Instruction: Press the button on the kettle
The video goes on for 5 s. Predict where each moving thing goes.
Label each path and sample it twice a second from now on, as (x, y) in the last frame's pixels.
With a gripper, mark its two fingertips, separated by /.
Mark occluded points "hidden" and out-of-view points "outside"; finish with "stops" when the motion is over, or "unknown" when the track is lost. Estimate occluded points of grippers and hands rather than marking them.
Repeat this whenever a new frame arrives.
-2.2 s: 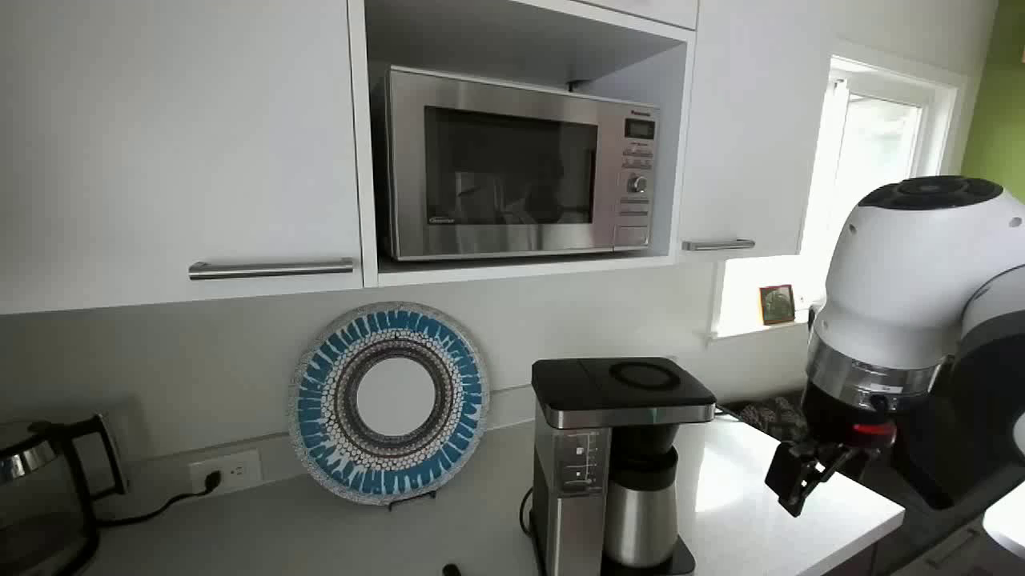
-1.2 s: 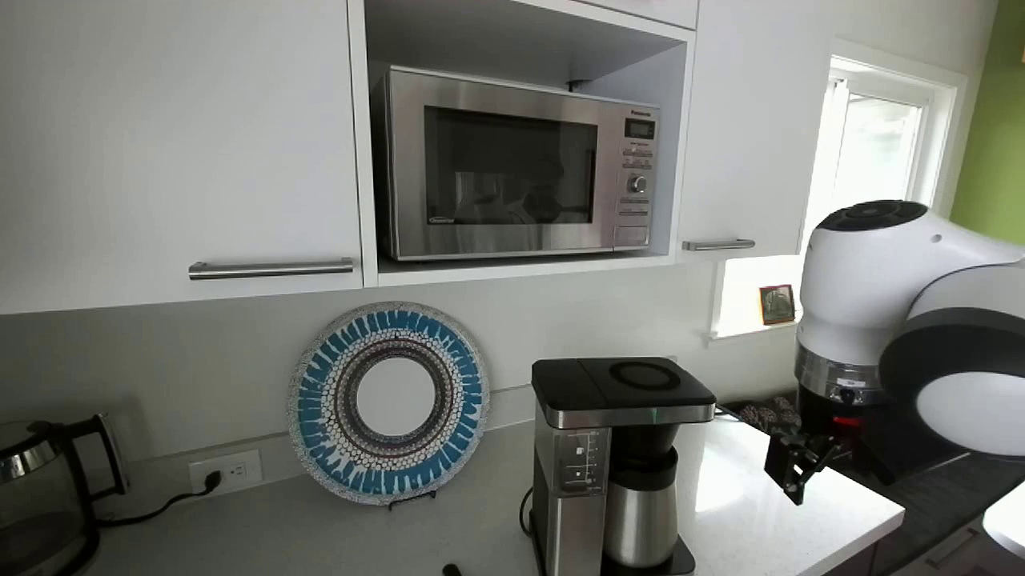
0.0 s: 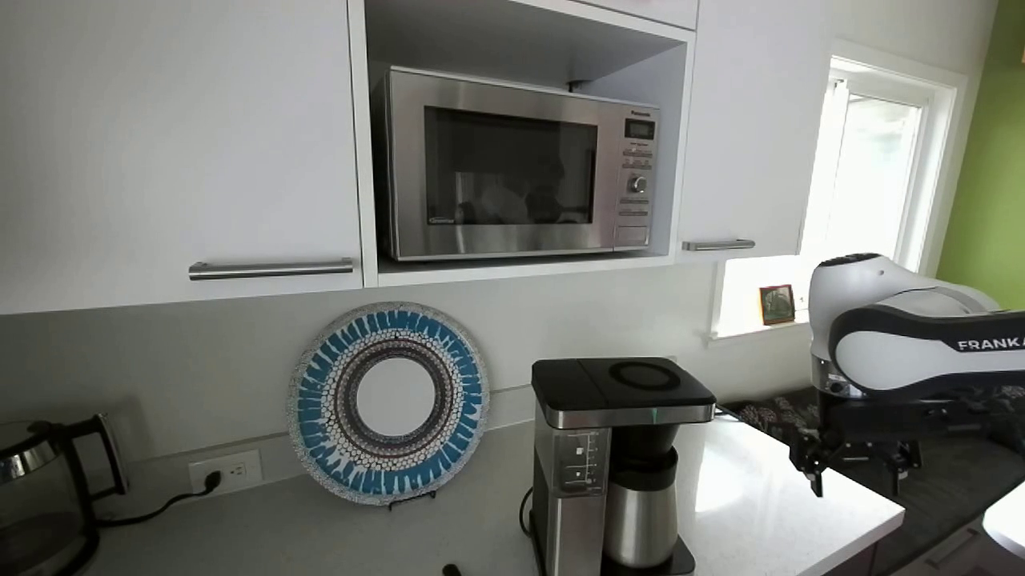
gripper: (887, 490)/(820, 493) (887, 492)/(819, 493) (873, 508)/(808, 505) (829, 520)/(767, 511) (769, 526)/(733, 517) (717, 520)/(715, 519) (714, 519)/(713, 519) (703, 519)/(703, 519) (683, 521)/(683, 521) (670, 520)/(670, 519) (667, 521)/(666, 521)

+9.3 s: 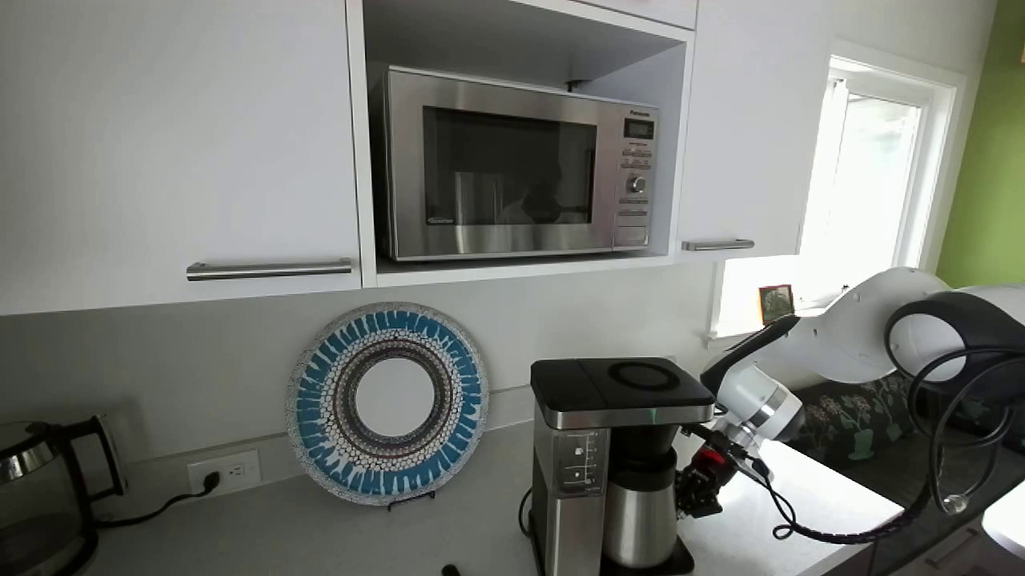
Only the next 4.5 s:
gripper: (666, 525)/(666, 525) (665, 525)/(665, 525) (664, 525)/(664, 524) (663, 517)/(663, 517) (676, 492)/(673, 490) (718, 487)/(689, 470) (754, 465)/(707, 447) (776, 437)/(729, 424) (797, 417)/(751, 406) (810, 410)/(765, 400)

